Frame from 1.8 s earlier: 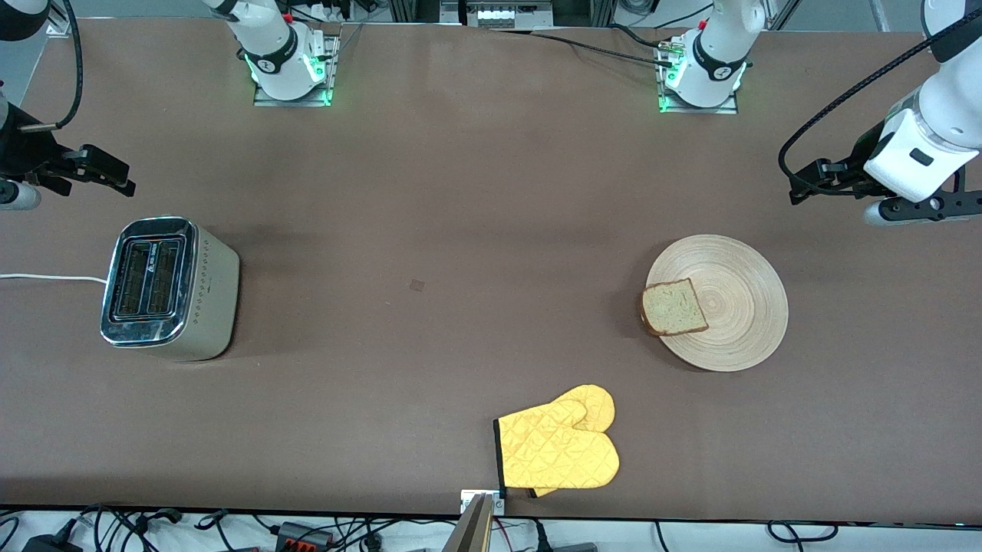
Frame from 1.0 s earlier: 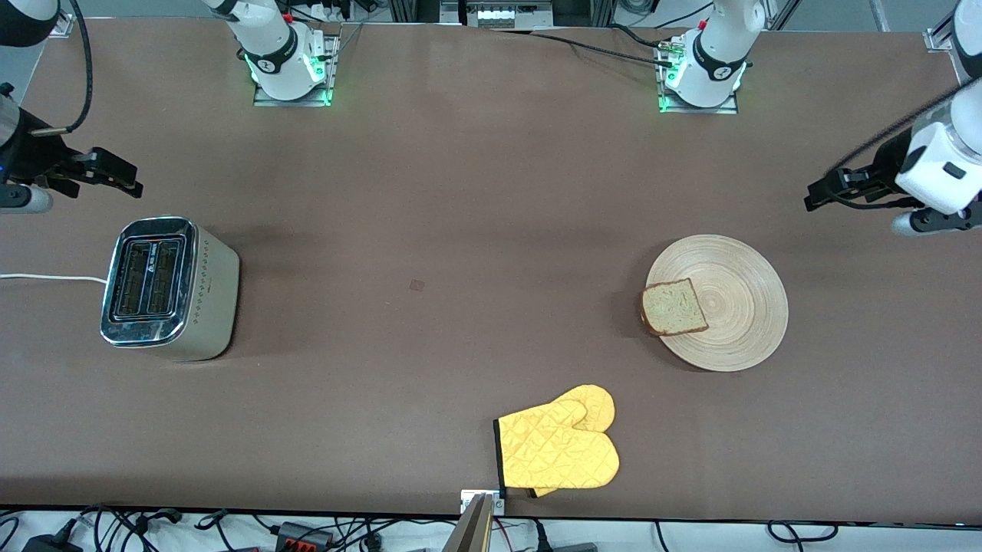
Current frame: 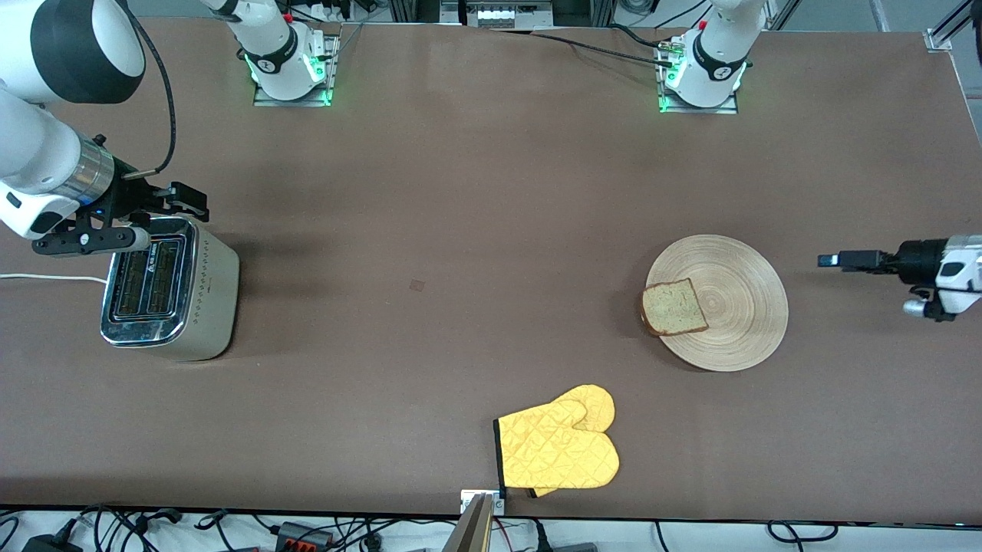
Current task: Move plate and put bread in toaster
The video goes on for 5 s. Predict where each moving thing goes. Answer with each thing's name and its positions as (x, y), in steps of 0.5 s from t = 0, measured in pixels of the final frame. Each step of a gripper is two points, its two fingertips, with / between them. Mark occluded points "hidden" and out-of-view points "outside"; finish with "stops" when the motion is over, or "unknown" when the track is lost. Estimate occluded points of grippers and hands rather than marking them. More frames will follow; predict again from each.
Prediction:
round wooden plate: (717, 302) (716, 302) (715, 302) (713, 302) (686, 304) (604, 298) (550, 291) (503, 284) (455, 277) stops
slice of bread: (674, 308) (672, 309) (671, 309) (669, 310) (639, 312) (555, 301) (502, 292) (455, 285) (409, 277) stops
robot's left gripper: (820, 261)/(842, 266) (793, 285)/(808, 293) (776, 289)/(788, 295) (770, 291)/(774, 293) (753, 290)/(753, 290) (667, 292)/(667, 293) (561, 280)/(562, 281) (517, 273)/(519, 274) (511, 273)/(513, 275) (548, 291)/(553, 297) (629, 291)/(631, 298)
robot's right gripper: (150, 222)/(204, 217) (155, 225)/(209, 220) (203, 252)/(254, 243) (226, 255)/(278, 246) (236, 254)/(287, 247) (239, 253)/(291, 247) (252, 257)/(299, 254) (291, 255)/(328, 257) (322, 257)/(354, 262) (345, 262)/(374, 266) (357, 268)/(382, 267)

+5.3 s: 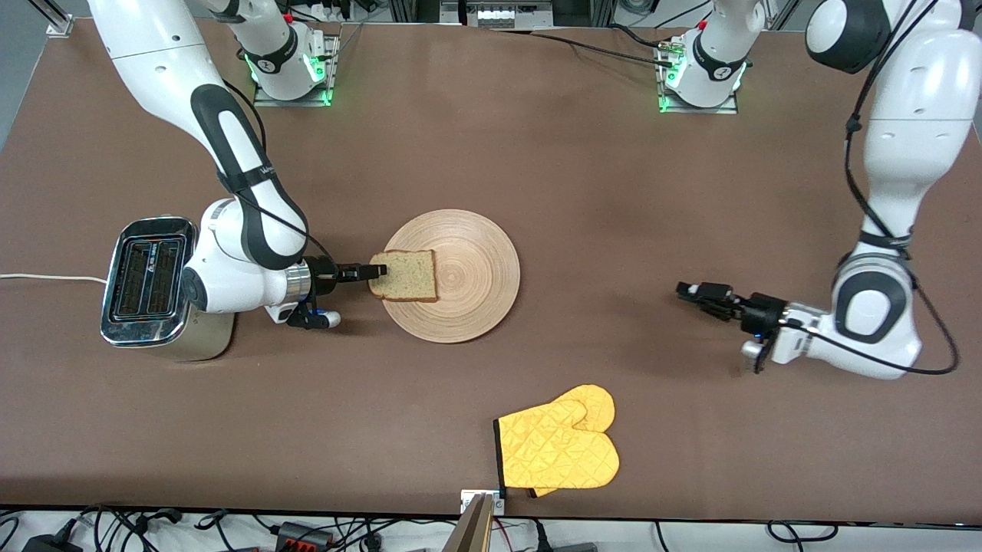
slice of bread: (404, 276) (404, 277) (405, 280) (396, 286) (364, 287) (303, 288) (217, 277) (145, 262) (140, 265) (145, 271) (150, 273)
robot's left gripper: (679, 285)/(681, 290) (767, 260)/(773, 264) (833, 214)/(869, 233) (823, 215)/(878, 221) (794, 201)/(852, 205) (792, 201)/(851, 204) (795, 193)/(852, 194) (801, 193)/(858, 195) stops
robot's right gripper: (360, 269)/(383, 268) (364, 270)/(383, 270) (373, 273)/(378, 273) (373, 280)/(375, 280) (337, 276)/(340, 276) (273, 276)/(277, 276) (185, 256)/(190, 256) (118, 244)/(123, 245) (111, 248)/(117, 249) (118, 258)/(123, 258) (129, 262)/(139, 264)

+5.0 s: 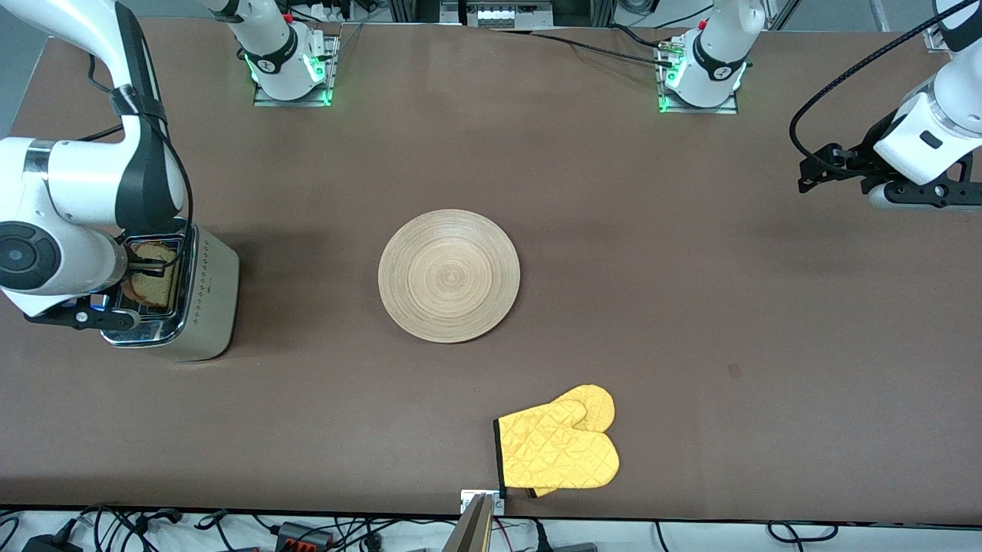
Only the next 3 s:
robot's right gripper: (129, 262)/(140, 264) (112, 264)/(163, 273) (97, 271)/(156, 279) (82, 268)/(139, 274) (48, 266)/(107, 269) (67, 236)/(124, 239) (82, 196)/(137, 198)

